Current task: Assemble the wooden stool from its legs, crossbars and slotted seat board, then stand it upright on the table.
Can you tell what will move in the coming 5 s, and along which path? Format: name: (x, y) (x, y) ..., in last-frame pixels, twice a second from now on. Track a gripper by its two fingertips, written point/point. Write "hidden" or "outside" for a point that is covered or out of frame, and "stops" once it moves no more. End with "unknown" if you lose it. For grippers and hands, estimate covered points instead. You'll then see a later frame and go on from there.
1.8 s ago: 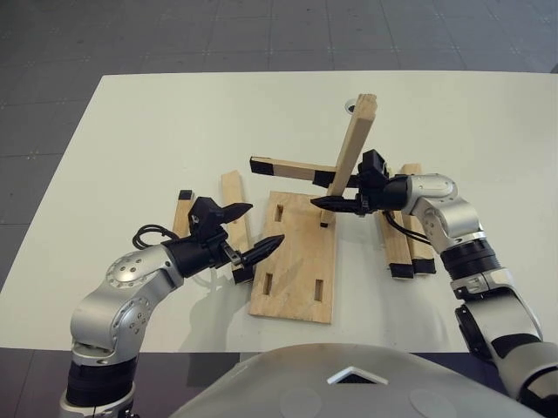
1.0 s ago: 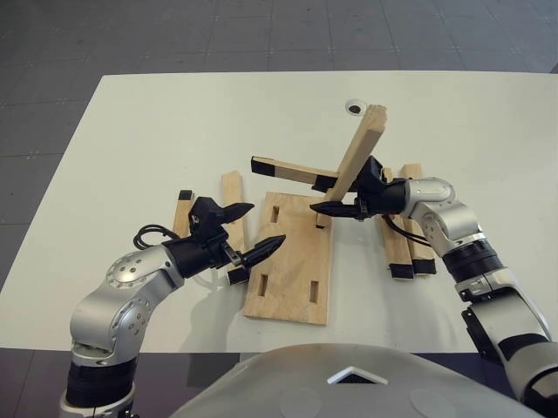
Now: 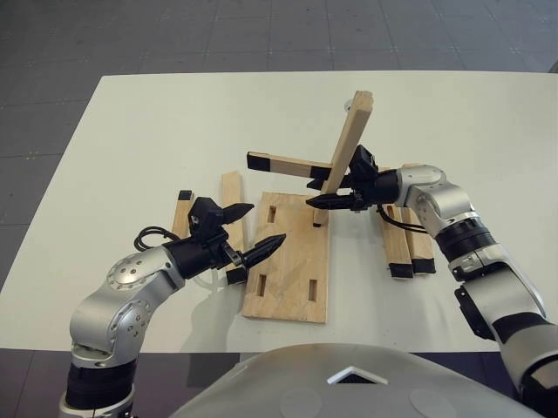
left gripper: (255, 206)/(286, 235) (255, 206)/(287, 235) (255, 208)/(287, 237) (254, 210)/(287, 239) (253, 210)/(285, 238) (235, 202)/(271, 226) (232, 202)/(271, 226) (229, 201)/(271, 226) stops
right gripper: (306, 185)/(305, 201) (304, 184)/(304, 201) (305, 186)/(305, 204) (312, 191)/(312, 213) (332, 203)/(328, 233) (370, 231)/(361, 274) (412, 243)/(388, 275) (455, 255)/(415, 276) (475, 261)/(429, 274) (463, 256)/(423, 265) (450, 252)/(417, 257)

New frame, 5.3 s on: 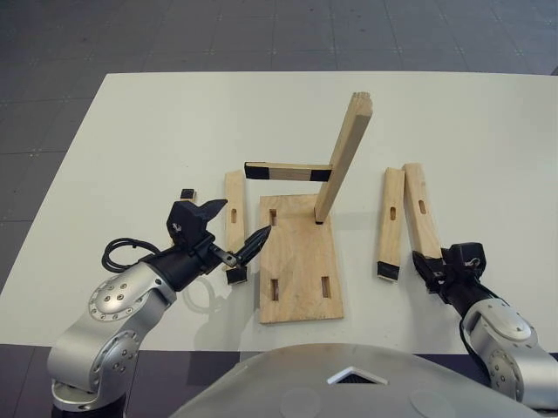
wooden stool leg: (423, 218) (383, 172) (344, 127) (232, 205) (206, 223) (206, 211) (202, 207) (197, 206) (196, 201) (207, 178) (206, 174)
left gripper: (228, 200)/(271, 226) (245, 209)/(274, 255) (263, 217)/(276, 284) (289, 210)/(292, 293) (295, 206)/(296, 268) (288, 208)/(288, 249) (275, 209)/(278, 243) (261, 208)/(267, 239) (250, 203)/(259, 230) (251, 177)/(260, 202) (250, 174)/(258, 198)
right gripper: (443, 250)/(413, 252) (424, 231)/(394, 248) (406, 211)/(374, 244) (329, 252)/(311, 292) (310, 262)/(294, 302) (311, 256)/(294, 294) (315, 245)/(297, 293) (320, 234)/(300, 294) (326, 227)/(305, 296) (336, 238)/(316, 300) (334, 241)/(316, 305)

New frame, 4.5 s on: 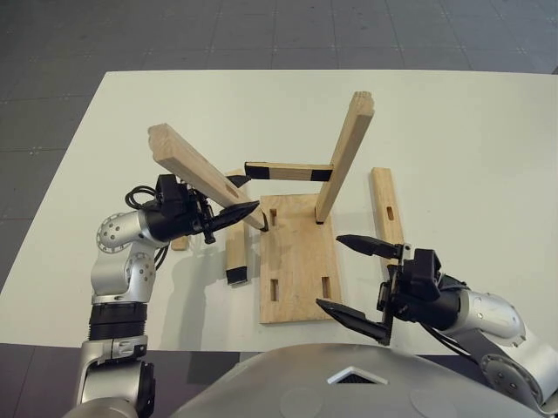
wooden stool leg: (207, 178) (206, 174) (206, 171) (210, 162) (218, 163) (219, 169) (218, 176) (224, 171) (225, 166) (231, 166) (236, 161)
left gripper: (251, 177)/(260, 202) (250, 174)/(258, 198) (249, 172)/(255, 194) (250, 162)/(259, 185) (252, 162)/(264, 186) (251, 169)/(265, 195) (250, 177)/(264, 205) (252, 174)/(267, 201) (253, 170)/(268, 195) (258, 172)/(273, 196) (261, 168)/(276, 192)
right gripper: (336, 238)/(316, 300) (334, 241)/(316, 305) (333, 245)/(316, 310) (331, 245)/(314, 311) (329, 247)/(314, 313) (330, 245)/(314, 311) (330, 243)/(313, 309) (328, 242)/(310, 309) stops

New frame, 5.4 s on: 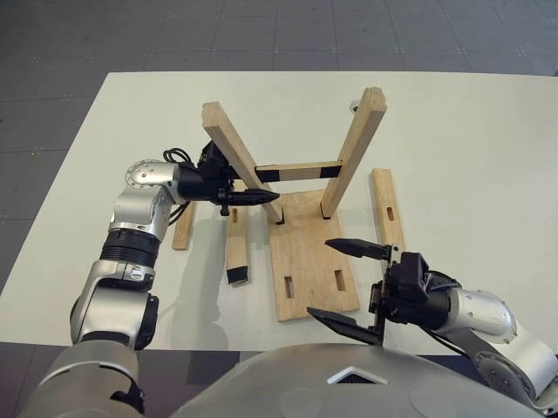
slotted wooden seat board: (309, 253) (309, 252) (312, 249) (313, 248) (314, 248) (314, 248) (317, 247) (318, 247) (319, 246) (319, 251) (317, 253)
wooden stool leg: (353, 151) (356, 152) (361, 149) (362, 149) (362, 149) (362, 149) (365, 147) (366, 147) (367, 146) (363, 148) (355, 149)
wooden crossbar with two black ends: (298, 172) (301, 171) (305, 170) (306, 170) (306, 170) (307, 170) (309, 170) (310, 170) (311, 170) (307, 175) (301, 176)
wooden stool leg: (242, 161) (245, 161) (249, 160) (250, 160) (251, 160) (251, 160) (253, 160) (255, 160) (255, 160) (250, 170) (244, 172)
left gripper: (264, 171)/(280, 195) (266, 171)/(282, 195) (270, 171)/(286, 194) (270, 171)/(287, 194) (271, 171)/(288, 194) (271, 170)/(289, 194) (273, 170)/(291, 193) (275, 169)/(292, 193) (276, 169)/(293, 192) (282, 198)/(292, 220) (274, 209)/(284, 237)
right gripper: (324, 242)/(307, 308) (324, 239)/(304, 305) (329, 226)/(305, 286) (333, 217)/(306, 273) (333, 198)/(304, 233) (306, 149)/(281, 165) (316, 91)/(286, 99) (321, 115)/(293, 122) (300, 140)/(276, 149) (291, 197)/(271, 217) (315, 204)/(297, 228)

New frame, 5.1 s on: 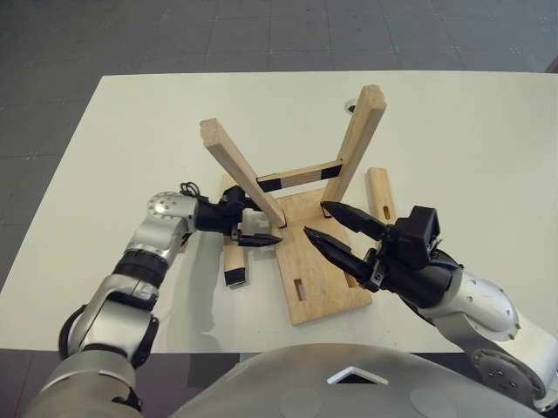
wooden stool leg: (353, 149) (359, 149) (359, 149) (361, 149) (363, 155) (366, 162) (368, 164) (371, 165) stops
wooden crossbar with two black ends: (300, 176) (304, 175) (304, 175) (305, 176) (307, 179) (309, 181) (311, 183) stops
wooden stool leg: (242, 172) (247, 170) (247, 170) (246, 170) (248, 169) (250, 169) (251, 169) stops
wooden stool leg: (234, 229) (208, 241) stops
left gripper: (271, 210)/(282, 239) (198, 147)/(222, 179) (141, 0)/(205, 15) (219, 0)/(270, 0) (189, 0)/(244, 0) (159, 0)/(217, 0) (167, 0)/(225, 0) (185, 0)/(240, 0) (202, 0)/(256, 0) (234, 169)/(257, 195) (259, 277)/(264, 324)
right gripper: (321, 203)/(303, 227) (374, 147)/(352, 169) (432, 20)/(403, 31) (376, 2)/(350, 2) (371, 9)/(348, 13) (365, 17)/(346, 24) (388, 18)/(369, 23) (417, 17)/(399, 19) (446, 16)/(428, 16) (418, 169)/(409, 183) (395, 280)/(397, 313)

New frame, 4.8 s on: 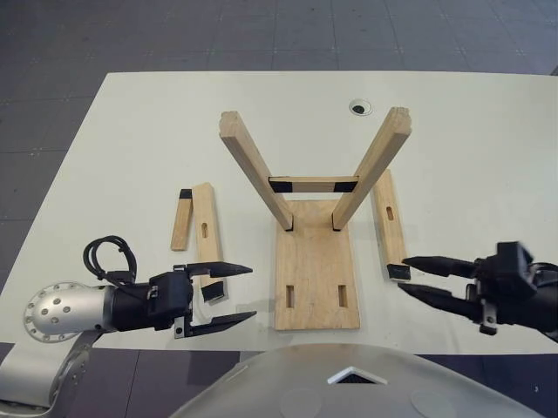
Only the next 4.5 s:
slotted wooden seat board: (315, 263) (315, 263) (313, 259) (313, 237) (313, 225) stops
wooden stool leg: (372, 166) (372, 166) (369, 162) (368, 141) (368, 129) stops
wooden crossbar with two black ends: (314, 185) (314, 185) (311, 181) (313, 158) (314, 145) stops
wooden stool leg: (255, 170) (255, 170) (253, 166) (259, 143) (262, 129) stops
left gripper: (253, 270)/(257, 312) (269, 286)/(274, 343) (273, 287)/(283, 340) (272, 269)/(287, 316) (255, 241)/(275, 285) (204, 211)/(235, 248) (159, 212)/(200, 236) (163, 225)/(201, 249) (169, 232)/(207, 248) (169, 236)/(208, 245)
right gripper: (402, 260)/(398, 284) (385, 310)/(397, 357) (364, 284)/(356, 324) (361, 264)/(349, 299) (362, 249)/(347, 283) (372, 237)/(353, 271) (384, 222)/(359, 255) (386, 220)/(360, 253) (385, 217)/(358, 251) (384, 215)/(357, 249)

